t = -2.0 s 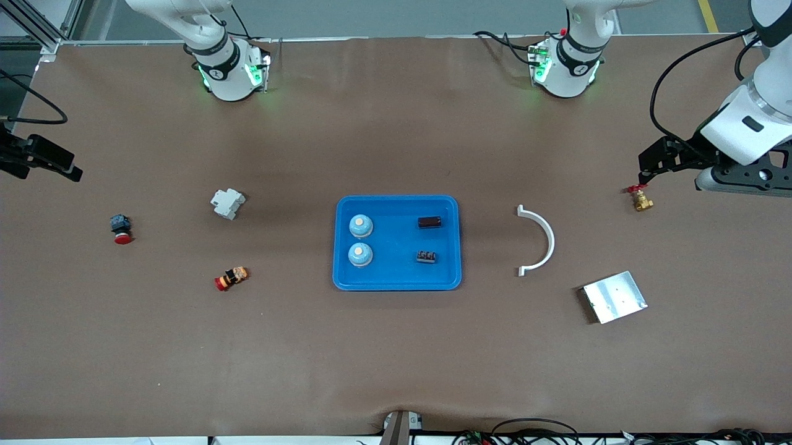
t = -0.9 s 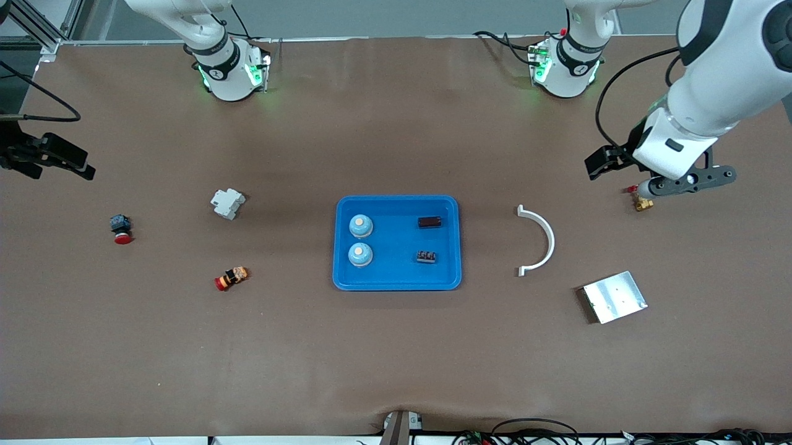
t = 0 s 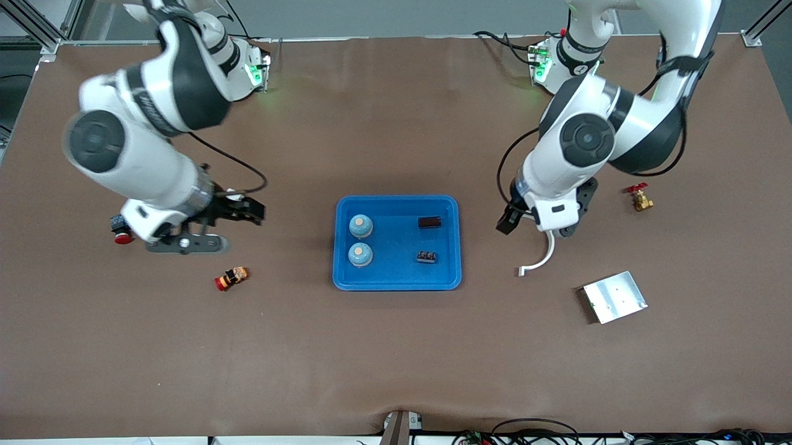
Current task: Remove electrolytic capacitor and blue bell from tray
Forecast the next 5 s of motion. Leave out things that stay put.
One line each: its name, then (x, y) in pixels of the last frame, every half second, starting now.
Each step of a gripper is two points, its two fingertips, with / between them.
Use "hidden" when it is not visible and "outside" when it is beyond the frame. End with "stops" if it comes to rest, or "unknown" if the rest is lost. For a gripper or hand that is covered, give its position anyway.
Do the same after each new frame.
robot's left gripper: (503, 223)/(521, 190) (480, 255)/(485, 219) (456, 273)/(458, 238) (436, 274)/(436, 241) (432, 276)/(433, 244) (429, 275)/(430, 244) (425, 272)/(427, 243) (425, 265)/(426, 254) (434, 263)/(438, 252) (475, 257)/(485, 248) (532, 262)/(544, 256)
robot's right gripper: (215, 221)/(257, 220) (300, 223)/(337, 230) (329, 233)/(363, 241) (339, 231)/(372, 238) (345, 225)/(377, 230) (347, 224)/(378, 229) (349, 223)/(380, 227) (351, 223)/(381, 228) (355, 225)/(376, 228) (349, 225)/(371, 229) (302, 225)/(325, 230)

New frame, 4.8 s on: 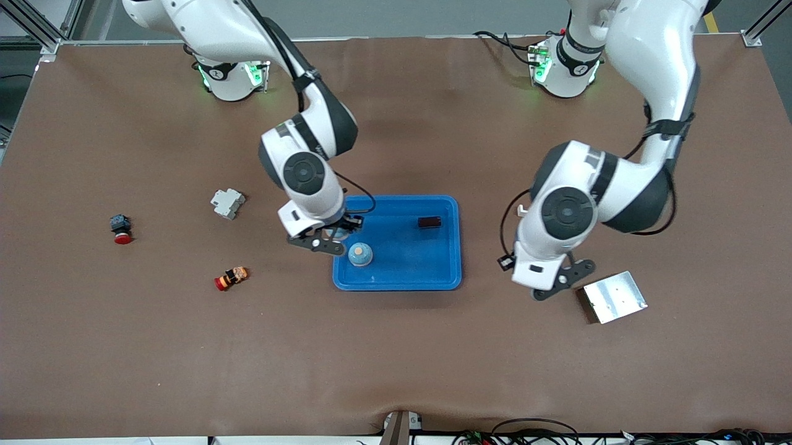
light blue bell: hidden (255, 235) (191, 229) (155, 222) (149, 217) (162, 212) stops
robot's left gripper: (515, 260)/(527, 253) (545, 265)/(558, 261) (558, 246)/(571, 244) (563, 236)/(575, 235) (564, 237)/(575, 238) (564, 241)/(575, 242) (567, 244)/(578, 245) (559, 244)/(586, 247) (565, 248)/(597, 248) (538, 252)/(566, 240) (507, 255)/(524, 230)
robot's right gripper: (328, 224)/(350, 229) (249, 230)/(273, 232) (182, 225)/(207, 225) (128, 218)/(151, 217) (141, 216)/(163, 215) (143, 215)/(172, 214) (139, 226)/(171, 225) (190, 245)/(225, 243) (285, 248)/(321, 255) (339, 253)/(371, 263) (349, 248)/(380, 257)

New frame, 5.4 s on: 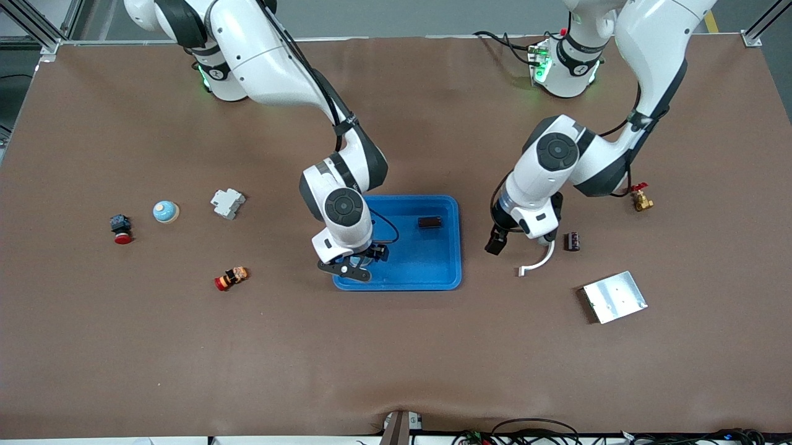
light blue bell: hidden hidden hidden hidden (328, 262) (273, 257) (224, 257) (199, 260) (200, 259) stops
robot's left gripper: (489, 249)/(496, 219) (464, 240)/(466, 208) (445, 244)/(444, 213) (438, 242)/(437, 212) (433, 238)/(433, 208) (430, 236)/(431, 207) (432, 239)/(433, 209) (431, 240)/(434, 211) (430, 235)/(432, 220) (426, 232)/(429, 222) (439, 234)/(448, 226)
robot's right gripper: (345, 250)/(376, 258) (345, 251)/(376, 259) (349, 254)/(379, 262) (356, 256)/(377, 261) (349, 260)/(371, 266) (254, 262)/(278, 266) (197, 261)/(220, 261) (187, 264)/(209, 264) (188, 262)/(209, 262) (185, 262)/(213, 262) (169, 262)/(202, 263)

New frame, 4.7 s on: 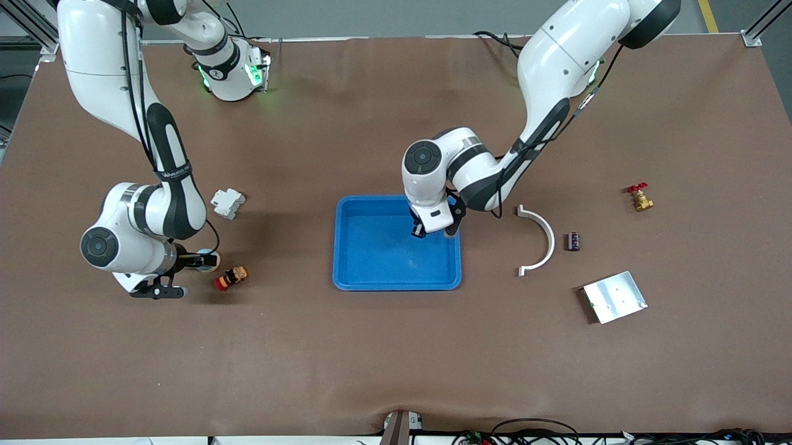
robot's left gripper: (425, 231)/(429, 221) (445, 236)/(455, 229) (474, 248)/(486, 246) (494, 247)/(506, 248) (509, 242)/(521, 244) (519, 239)/(530, 242) (520, 238)/(531, 240) (519, 237)/(530, 239) (516, 237)/(536, 240) (516, 242)/(549, 245) (527, 254)/(562, 255)
robot's right gripper: (179, 262)/(211, 263) (159, 258)/(194, 259) (102, 229)/(140, 229) (40, 178)/(87, 178) (39, 182)/(88, 182) (37, 195)/(88, 195) (45, 196)/(96, 196) (46, 195)/(96, 196) (45, 193)/(95, 194) (43, 191)/(93, 192) (39, 190)/(88, 192)

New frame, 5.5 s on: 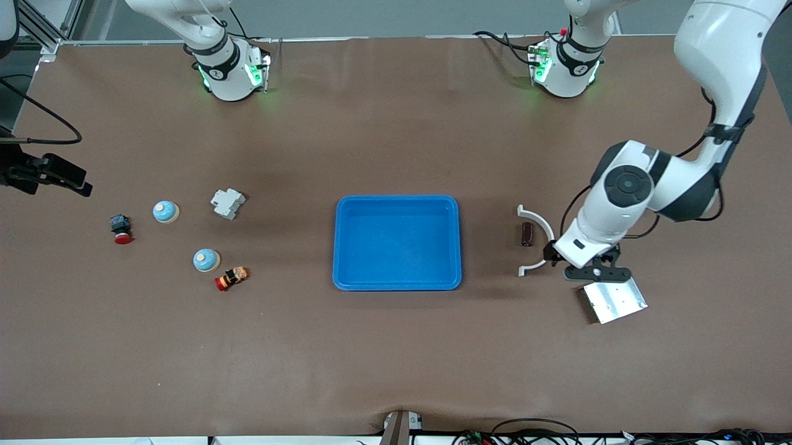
robot's left gripper: (554, 263)/(592, 264) (581, 264)/(625, 263) (596, 248)/(641, 249) (620, 221)/(668, 225) (635, 193)/(686, 198) (637, 185)/(688, 188) stops

